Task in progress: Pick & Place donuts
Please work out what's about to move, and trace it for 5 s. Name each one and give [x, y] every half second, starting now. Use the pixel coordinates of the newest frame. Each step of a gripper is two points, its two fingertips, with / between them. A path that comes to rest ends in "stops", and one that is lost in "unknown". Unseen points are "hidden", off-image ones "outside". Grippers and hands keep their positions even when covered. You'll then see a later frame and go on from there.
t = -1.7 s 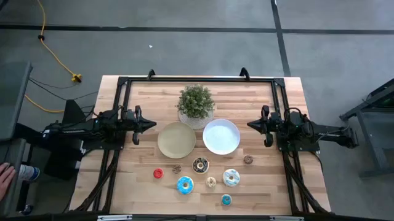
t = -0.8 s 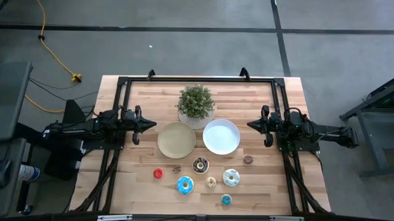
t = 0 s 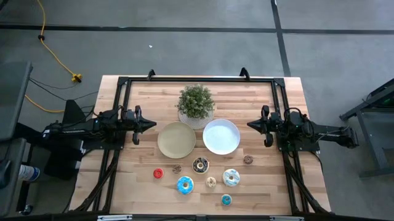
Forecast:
robot's left gripper: [156, 124]/[156, 124] [156, 124]/[156, 124] [156, 124]/[156, 124] [155, 127]/[155, 127] [153, 117]/[153, 117] [151, 128]/[149, 137] [144, 151]/[136, 165] [151, 160]/[151, 174] [158, 168]/[163, 180] [158, 165]/[163, 176] [158, 165]/[162, 177]

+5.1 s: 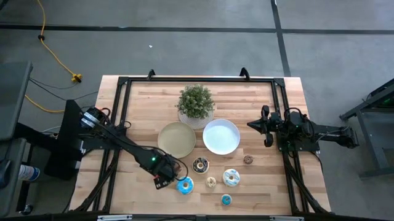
small red donut: [158, 174] hidden hidden hidden hidden hidden hidden [168, 152] hidden hidden hidden
robot's left gripper: [158, 165]/[162, 177] [159, 165]/[161, 178] [159, 166]/[161, 178] [159, 167]/[161, 179] [159, 169]/[160, 177] [159, 167]/[160, 176] [165, 166]/[168, 175] [169, 151]/[174, 158] [169, 133]/[174, 140] [168, 131]/[171, 138] [165, 134]/[166, 141]

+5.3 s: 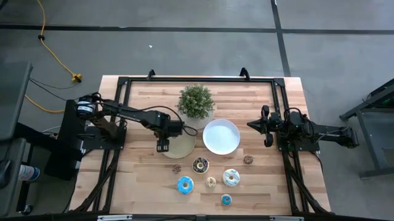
robot's left gripper: [166, 133]/[166, 141] [168, 133]/[167, 141] [168, 133]/[167, 144] [168, 129]/[167, 141] [181, 147]/[171, 156] [183, 166]/[171, 171] [186, 164]/[174, 170] [183, 170]/[171, 176] [184, 169]/[172, 174] [185, 166]/[173, 172] [182, 166]/[171, 171]

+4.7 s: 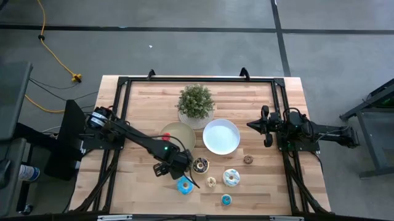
robot's left gripper: [183, 165]/[172, 171] [184, 167]/[173, 172] [183, 167]/[171, 172] [183, 167]/[171, 173] [182, 167]/[172, 172] [181, 168]/[174, 172] [182, 165]/[175, 170] [177, 156]/[175, 164] [173, 138]/[177, 145] [171, 125]/[176, 131] [172, 125]/[176, 132]

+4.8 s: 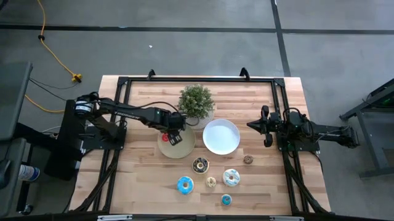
robot's left gripper: [172, 125]/[176, 131] [174, 127]/[175, 134] [174, 127]/[175, 135] [174, 126]/[175, 136] [176, 124]/[178, 136] [178, 131]/[180, 143] [178, 153]/[178, 165] [189, 170]/[186, 183] [211, 172]/[205, 184] [214, 178]/[204, 186] [217, 178]/[206, 185]

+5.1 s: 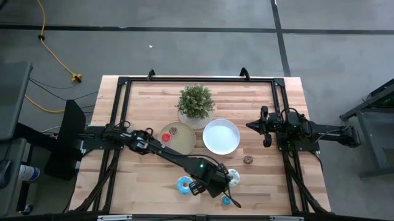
robot's left gripper: [218, 179]/[207, 186] [218, 178]/[208, 185] [218, 179]/[207, 185] [217, 179]/[206, 185] [218, 181]/[207, 186] [218, 180]/[207, 185] [217, 180]/[206, 185] [217, 179]/[206, 185] [215, 180]/[207, 184] [216, 174]/[211, 181] [211, 168]/[209, 177]

